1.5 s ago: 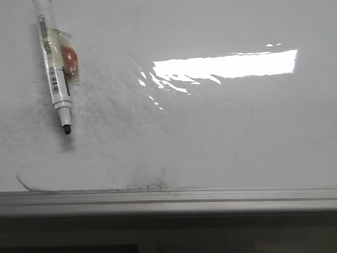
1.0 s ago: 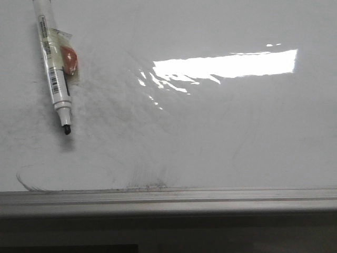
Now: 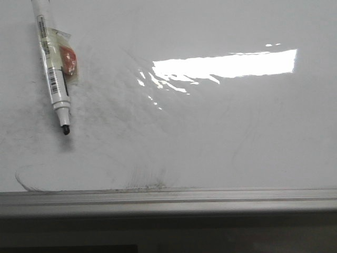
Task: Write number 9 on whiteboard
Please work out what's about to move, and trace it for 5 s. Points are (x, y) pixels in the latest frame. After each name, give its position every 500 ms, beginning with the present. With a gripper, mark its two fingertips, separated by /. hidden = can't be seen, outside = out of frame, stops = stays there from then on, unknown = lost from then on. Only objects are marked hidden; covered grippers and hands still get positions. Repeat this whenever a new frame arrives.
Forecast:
white marker with taped red magnet: (55, 59) (55, 59) (55, 59) (55, 59) (55, 59) (55, 59) (61, 59) (78, 70) (93, 81) (103, 66) (131, 41)
left gripper: outside outside outside outside outside (49, 61)/(31, 69) (82, 77)/(58, 84) (86, 93)/(71, 93) (92, 112)/(79, 103) (87, 108)/(75, 82) (48, 60)/(39, 43)
right gripper: outside outside outside outside outside outside outside outside outside (122, 25)/(168, 24) (149, 13)/(182, 14)

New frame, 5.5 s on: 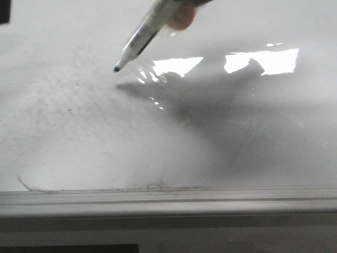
white marker with taped red magnet: (159, 16) (165, 8) (172, 3) (187, 4) (141, 54) (114, 69) (105, 73) (84, 60) (43, 76) (43, 78) (46, 82)
left gripper: (9, 12)/(2, 5) outside outside outside (53, 82)/(34, 49) (87, 104)/(69, 74) (103, 111)/(86, 88) (87, 91)/(72, 83) (52, 98)/(38, 98) (45, 78)/(26, 87) (33, 40)/(2, 66)
right gripper: (176, 0)/(196, 3) outside outside outside (143, 29)/(170, 40) (120, 41)/(150, 51) (108, 46)/(139, 54) (64, 13)/(139, 37) outside outside outside

